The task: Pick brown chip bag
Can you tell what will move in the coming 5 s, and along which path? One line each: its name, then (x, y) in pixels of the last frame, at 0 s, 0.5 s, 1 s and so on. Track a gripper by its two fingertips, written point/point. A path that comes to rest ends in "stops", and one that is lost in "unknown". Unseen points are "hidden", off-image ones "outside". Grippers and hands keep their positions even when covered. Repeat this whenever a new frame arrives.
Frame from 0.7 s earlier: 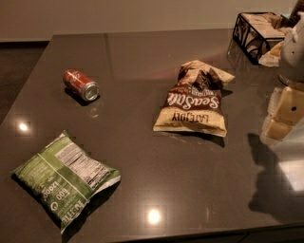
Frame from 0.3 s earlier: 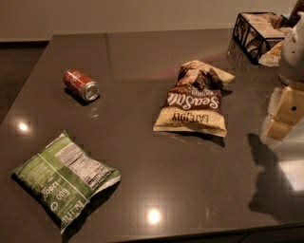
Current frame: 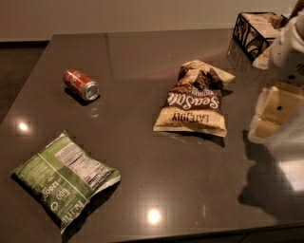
brown chip bag: (194, 99) (194, 99) (194, 99) (194, 99) (194, 99) (194, 99) (193, 98) (192, 96) (190, 94) (186, 89) (180, 77)
robot gripper with tan fingers: (254, 140)/(255, 65) (222, 136)/(237, 72) (201, 127)/(232, 76) (189, 115)/(235, 78) (181, 107)/(238, 83) (169, 103)/(229, 88) (164, 101)/(221, 89) (165, 99)/(212, 89) (172, 94)/(198, 88) (176, 87)/(187, 85) (170, 76)/(181, 74)

